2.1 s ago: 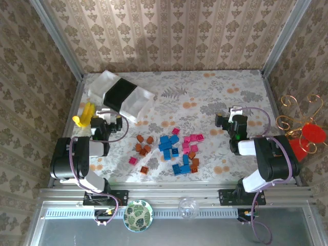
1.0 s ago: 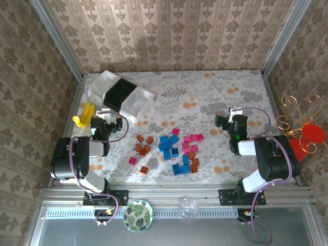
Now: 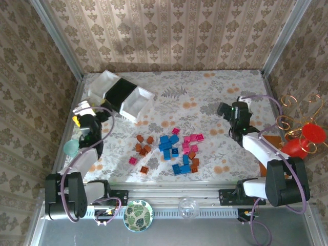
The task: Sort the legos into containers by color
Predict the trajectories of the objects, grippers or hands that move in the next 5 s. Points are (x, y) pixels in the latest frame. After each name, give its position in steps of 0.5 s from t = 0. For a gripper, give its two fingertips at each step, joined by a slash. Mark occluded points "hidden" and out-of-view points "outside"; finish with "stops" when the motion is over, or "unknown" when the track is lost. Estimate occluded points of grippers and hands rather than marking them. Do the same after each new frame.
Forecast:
white and black three-compartment tray: (121, 96) (121, 96) (121, 96) (125, 97) (146, 102) (164, 107) (166, 108) (165, 107) stops
robot's left gripper: (87, 109)/(103, 101) (104, 102)/(114, 93) (119, 92)/(131, 88) (126, 99)/(135, 98) (148, 105)/(154, 105) (172, 112)/(180, 112) (146, 99)/(163, 101) (131, 107)/(148, 110) (128, 109)/(142, 111) (126, 112)/(137, 113) (129, 113)/(138, 117)
robot's right gripper: (224, 105)/(242, 112) (219, 109)/(233, 118) (216, 114)/(231, 122) (216, 114)/(231, 122) (215, 114)/(231, 122) (198, 113)/(211, 120) (196, 111)/(202, 113) (195, 105)/(198, 105) (192, 102)/(202, 104) (189, 130)/(202, 131) (172, 150)/(184, 147)

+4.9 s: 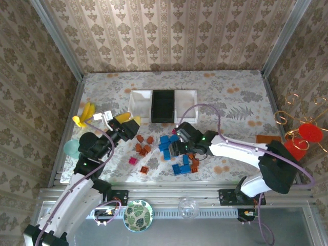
blue lego brick: hidden (175, 152) hidden hidden (183, 109) (184, 103) stops
pink lego brick: (133, 161) (133, 161) (133, 161) (133, 161) (133, 161) hidden hidden hidden hidden (144, 111) (145, 113)
robot's left gripper: (130, 113)/(139, 117) (123, 114)/(131, 115) (124, 118)/(133, 118) (126, 124)/(137, 123) (123, 147)/(137, 144) (125, 160)/(137, 159) (128, 159)/(138, 159) (134, 150)/(139, 150) (138, 106)/(143, 105) (138, 103)/(147, 101) (143, 116)/(156, 116)
robot's right gripper: (173, 149)/(185, 146) (170, 150)/(180, 147) (172, 151)/(177, 150) (184, 116)/(189, 116) (181, 102)/(191, 104) (183, 109)/(194, 110) (186, 108)/(197, 109) (189, 112)/(199, 114) (193, 118)/(203, 120) (197, 137)/(208, 138) (193, 160)/(203, 159)

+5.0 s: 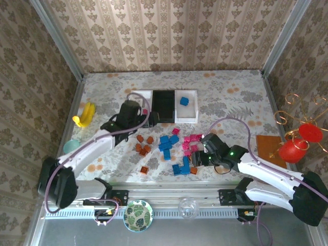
brown lego brick: (193, 171) hidden hidden hidden hidden hidden (168, 103) (168, 103) (168, 103) (168, 103) hidden
robot's left gripper: (143, 116)/(156, 115) (134, 133)/(148, 134) (134, 135)/(148, 135) (131, 134)/(146, 134) (125, 140)/(142, 139) (125, 149)/(141, 147) (130, 159)/(146, 160) (137, 168)/(149, 171) (142, 167)/(147, 168) (159, 121)/(164, 122) (164, 101)/(172, 101)
robot's right gripper: (193, 159)/(203, 158) (192, 172)/(201, 170) (189, 171)/(196, 169) (191, 164)/(195, 162) (161, 115)/(165, 115) (159, 106)/(169, 104) (169, 116)/(180, 115) (181, 129)/(193, 128) (184, 129)/(197, 128) (189, 131)/(201, 131) (195, 139)/(208, 139)

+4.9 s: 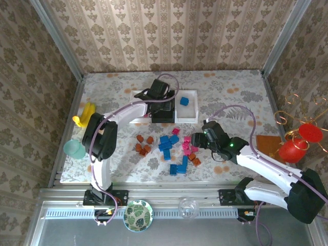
pink lego brick: hidden (200, 137) (200, 137) (201, 137) (206, 135) hidden hidden hidden (139, 105) (142, 106) (143, 107)
robot's left gripper: (165, 103)/(171, 104) (161, 98)/(178, 100) (152, 126)/(169, 130) (139, 134)/(156, 137) (137, 137)/(154, 140) (137, 138)/(154, 141) (134, 139)/(152, 141) (125, 142)/(143, 143) (126, 149)/(143, 150) (136, 154)/(148, 155) (137, 155)/(146, 157)
robot's right gripper: (194, 137)/(207, 138) (196, 142)/(208, 142) (198, 140)/(209, 142) (203, 137)/(211, 139) (209, 133)/(217, 136) (202, 133)/(212, 135) (203, 128)/(208, 129) (156, 107)/(161, 107) (135, 99)/(142, 99) (143, 107)/(153, 107) (158, 106)/(169, 107)

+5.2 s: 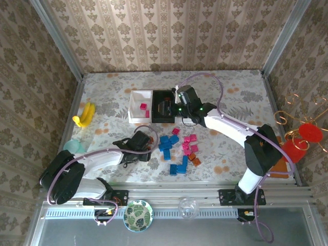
robot's left gripper: (138, 152)/(147, 154) (141, 151)/(148, 153) (140, 153)/(149, 155) (140, 156)/(152, 159) (147, 155)/(151, 157) (162, 114)/(166, 115) (167, 101)/(173, 102) (165, 100)/(179, 102) (155, 130)/(172, 135) (142, 139)/(159, 142) (141, 140)/(158, 143)
robot's right gripper: (161, 108)/(171, 108) (167, 113)/(178, 114) (178, 117)/(189, 118) (180, 117)/(191, 119) (182, 117)/(193, 119) (186, 123)/(197, 124) (194, 136)/(205, 138) (194, 139)/(206, 141) (189, 144)/(200, 144) (191, 145)/(201, 145) (197, 146)/(204, 146)

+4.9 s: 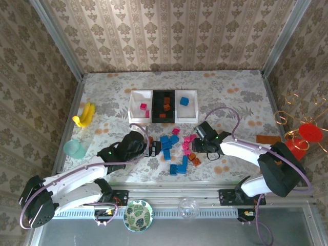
pink lego brick: (143, 107) (143, 107) (143, 107) (143, 107) (142, 108) (139, 116) stops
robot's left gripper: (141, 140)/(158, 143) (141, 140)/(158, 143) (138, 141)/(155, 143) (130, 146)/(148, 147) (127, 150)/(145, 151) (132, 154)/(149, 156) (137, 153)/(153, 155) (136, 154)/(153, 156) (137, 154)/(154, 155) (138, 155)/(154, 156) (134, 152)/(150, 153)
robot's right gripper: (196, 146)/(203, 147) (196, 148)/(206, 148) (197, 142)/(202, 142) (154, 108)/(158, 108) (137, 103)/(143, 103) (145, 107)/(156, 106) (179, 138)/(191, 137) (183, 151)/(194, 149) (183, 154)/(192, 151) (185, 153)/(190, 151) (180, 136)/(185, 134)

